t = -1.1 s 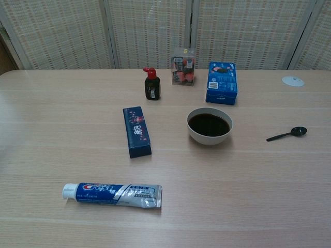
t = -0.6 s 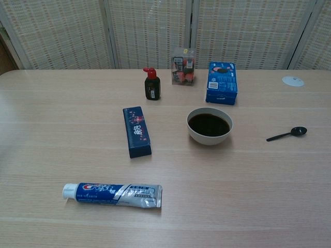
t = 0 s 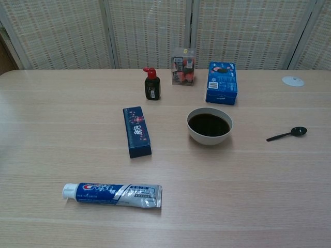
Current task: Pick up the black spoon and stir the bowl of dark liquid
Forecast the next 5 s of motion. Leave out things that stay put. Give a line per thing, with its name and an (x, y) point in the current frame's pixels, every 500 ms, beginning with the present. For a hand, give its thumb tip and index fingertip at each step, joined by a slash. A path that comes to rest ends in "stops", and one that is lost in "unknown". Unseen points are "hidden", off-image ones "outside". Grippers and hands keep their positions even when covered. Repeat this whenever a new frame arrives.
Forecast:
black spoon: (289, 134) (289, 134) (289, 134) (289, 134) (289, 134) (289, 134) (289, 134) (290, 135) (290, 136) (275, 110) (233, 90)
five-fingered robot hand: outside (330, 95)/(324, 81) (300, 116)/(294, 106) (282, 129)/(279, 122) (278, 138)/(274, 130) (276, 140)/(269, 134) (272, 141)/(269, 136) (270, 141)/(269, 137) (269, 138)/(268, 135) (258, 104)/(258, 101) (223, 72)/(223, 68)

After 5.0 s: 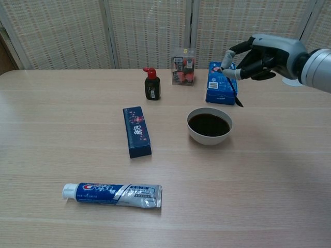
black spoon: (233, 90) (204, 103) (196, 113) (195, 119) (207, 112) (190, 114) (198, 119) (212, 111) (193, 114) (200, 115) (209, 116)
five-fingered robot hand: (223, 72)/(223, 68) (194, 85)/(194, 82) (187, 98)/(187, 94) (187, 107)/(188, 103) (199, 96)/(200, 92) (180, 98)/(182, 95) (189, 106)/(190, 103) (202, 95)/(203, 91) (183, 99)/(184, 96) (190, 102)/(191, 98) (199, 103)/(199, 100)

